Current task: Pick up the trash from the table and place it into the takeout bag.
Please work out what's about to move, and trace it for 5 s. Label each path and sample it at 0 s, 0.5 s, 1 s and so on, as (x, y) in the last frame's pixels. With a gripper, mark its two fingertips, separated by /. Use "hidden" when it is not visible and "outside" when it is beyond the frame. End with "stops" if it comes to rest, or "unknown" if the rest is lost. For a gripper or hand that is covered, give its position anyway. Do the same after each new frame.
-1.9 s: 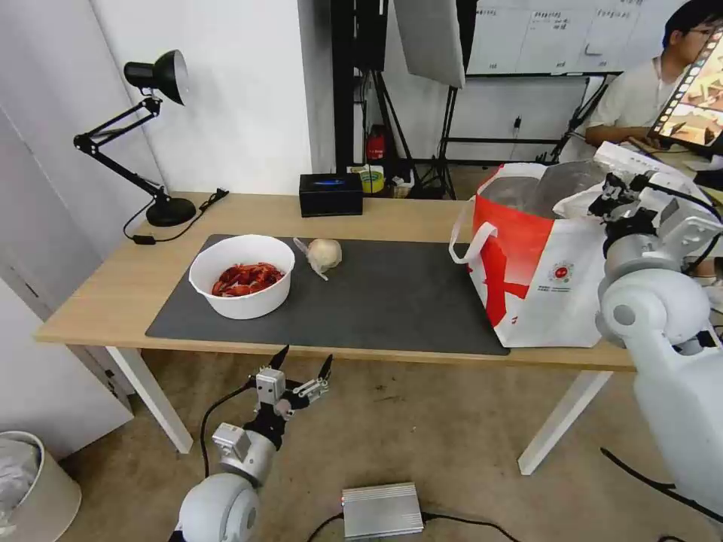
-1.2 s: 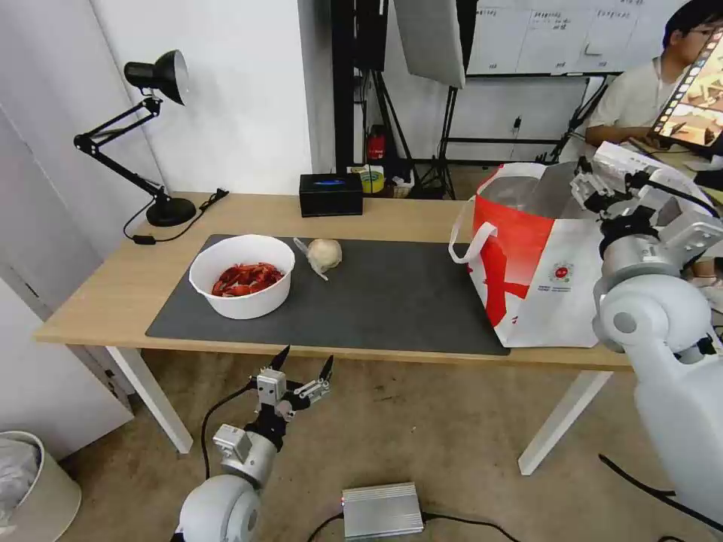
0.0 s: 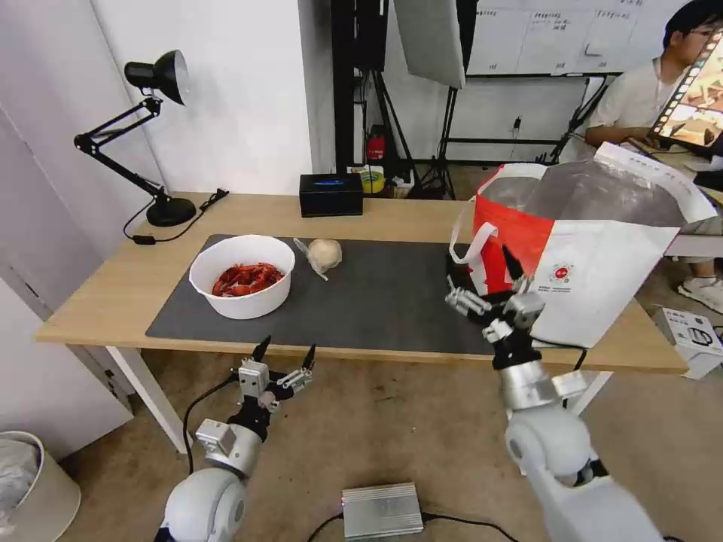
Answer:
robot's left gripper: (268, 338)/(314, 346) (264, 335)/(310, 343) (261, 331)/(307, 339) (260, 331)/(306, 339) (259, 334)/(305, 342) (254, 338)/(300, 344) (253, 339)/(300, 345) (253, 342)/(300, 348) (256, 345)/(303, 351) (262, 346)/(307, 352) (266, 348)/(311, 353)
robot's right gripper: (502, 251)/(447, 261) (516, 302)/(464, 304) (513, 328)/(463, 327) (505, 332)/(455, 331) (482, 310)/(433, 312) (443, 271)/(397, 275) (414, 229)/(371, 234) (372, 200)/(331, 205) (350, 210)/(310, 218) (351, 219)/(313, 225) (349, 228)/(312, 234)

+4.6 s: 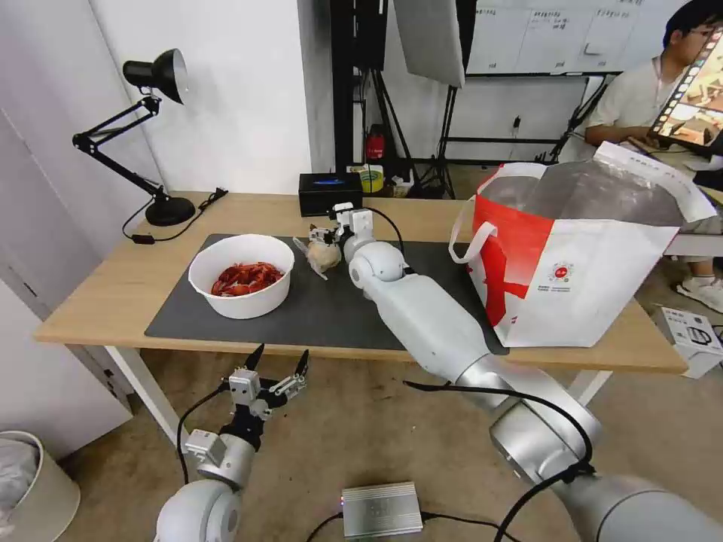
small knotted plastic bag: (322, 255) (322, 255) (322, 255) (322, 255) (323, 254) (325, 252) (324, 244) (330, 235) (348, 227) (385, 212) (449, 177)
robot's left gripper: (262, 347)/(307, 352) (266, 348)/(312, 354) (272, 350)/(317, 355) (273, 352)/(319, 358) (274, 354)/(320, 360) (278, 355)/(324, 361) (279, 357)/(324, 362) (276, 355)/(322, 361) (278, 354)/(323, 359) (277, 355)/(322, 361) (271, 353)/(317, 360)
robot's right gripper: (350, 220)/(313, 226) (347, 231)/(311, 236) (348, 239)/(313, 247) (351, 243)/(316, 252) (345, 247)/(318, 254) (336, 252)/(329, 254) (332, 253)/(332, 253) (335, 230)/(335, 230) (354, 227)/(354, 227) (377, 232)/(377, 232) (433, 212)/(433, 212)

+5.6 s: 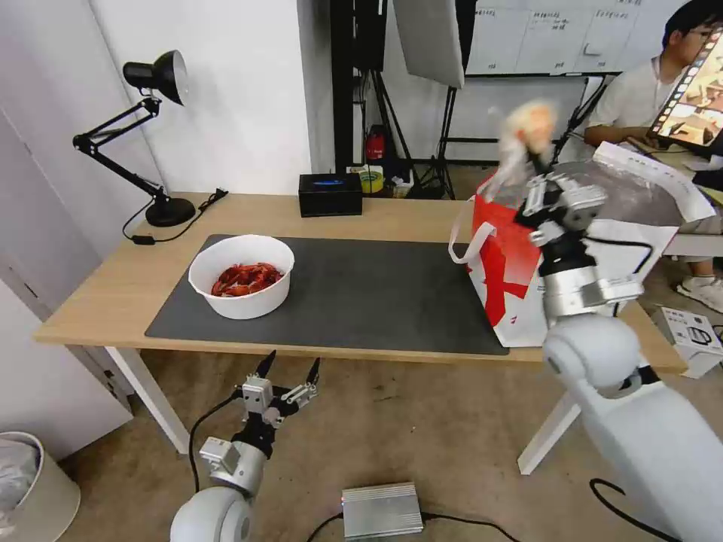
small knotted plastic bag: (525, 135) (564, 149) (589, 166) (598, 171) hidden hidden hidden hidden hidden hidden hidden
robot's left gripper: (273, 354)/(319, 360) (277, 354)/(322, 362) (277, 356)/(323, 364) (279, 357)/(324, 364) (285, 358)/(330, 366) (285, 359)/(331, 367) (285, 358)/(331, 366) (276, 353)/(322, 360) (257, 344)/(305, 351) (246, 334)/(294, 340) (246, 331)/(294, 337)
robot's right gripper: (535, 142)/(534, 142) (606, 126)/(606, 126) (603, 173)/(602, 173) (607, 176)/(606, 176) (618, 185)/(586, 179) (631, 180)/(570, 169) (568, 150)/(512, 147) (508, 223)/(452, 233) (511, 277)/(455, 287) (516, 329)/(462, 331) (519, 325)/(462, 322)

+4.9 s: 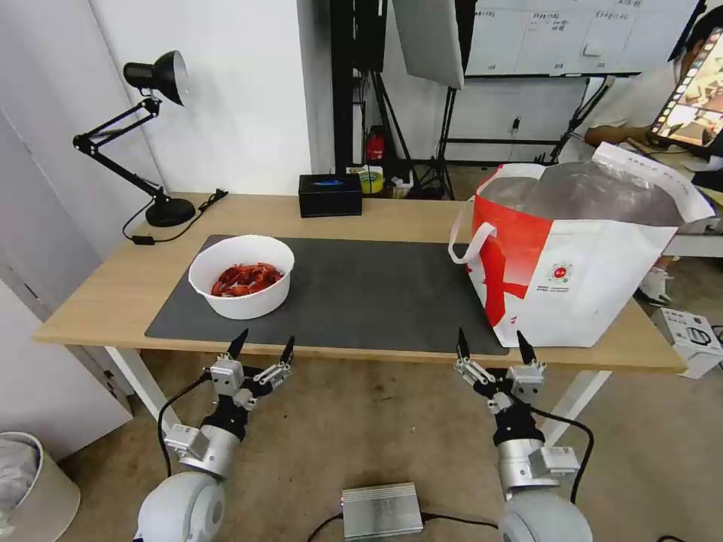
robot's left gripper: (246, 332)/(294, 338) (245, 328)/(292, 334) (242, 326)/(289, 332) (235, 321)/(282, 326) (209, 298)/(253, 294) (182, 273)/(225, 269) (166, 259)/(208, 257) (171, 261)/(211, 259) (179, 262)/(218, 263) (190, 265)/(217, 266) (206, 267)/(212, 267)

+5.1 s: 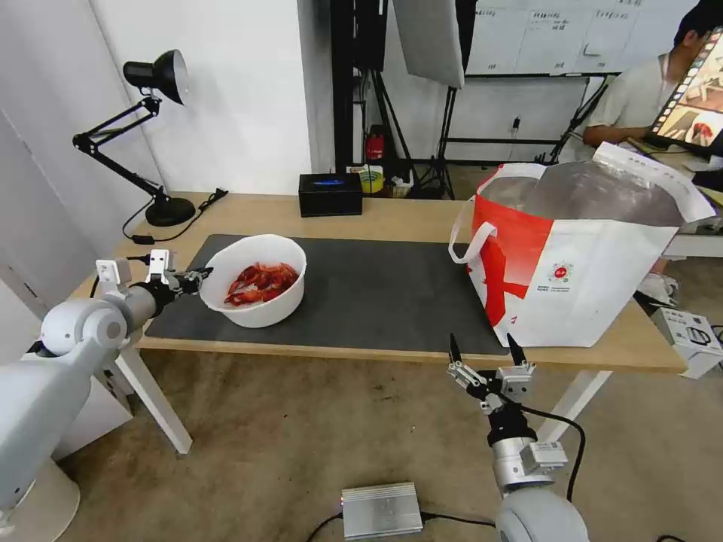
white bowl of crayfish shells: (254, 280) (259, 280) (264, 281) (269, 281) (270, 278) (275, 272) (276, 271) (309, 254) (341, 231) (382, 197) (435, 168)
robot's left gripper: (209, 267)/(211, 267) (213, 264)/(213, 264) (221, 265)/(221, 265) (226, 258)/(226, 258) (227, 249)/(227, 249) (229, 244)/(230, 244) (229, 244)/(229, 244) (258, 227)/(258, 227) (293, 199)/(294, 199) (325, 153)/(325, 153) (386, 119)/(386, 119)

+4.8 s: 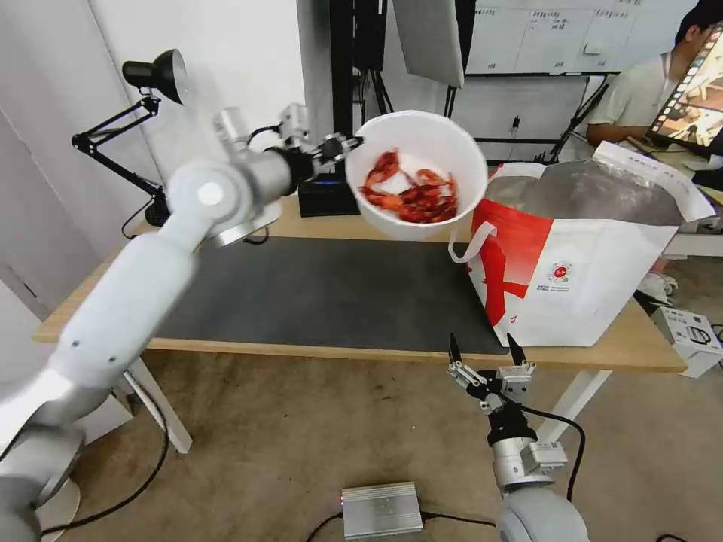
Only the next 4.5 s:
white bowl of crayfish shells: (416, 175) (463, 158) (510, 140) (539, 136) (557, 141) (571, 149) (563, 175) (538, 211) (535, 251) (535, 251)
robot's left gripper: (362, 138)/(362, 138) (400, 90)/(401, 90) (455, 85)/(455, 85) (482, 89)/(483, 89) (511, 92)/(511, 92) (513, 109)/(513, 109) (516, 135)/(516, 135) (502, 143)/(530, 134) (483, 149)/(537, 132) (430, 153)/(477, 154)

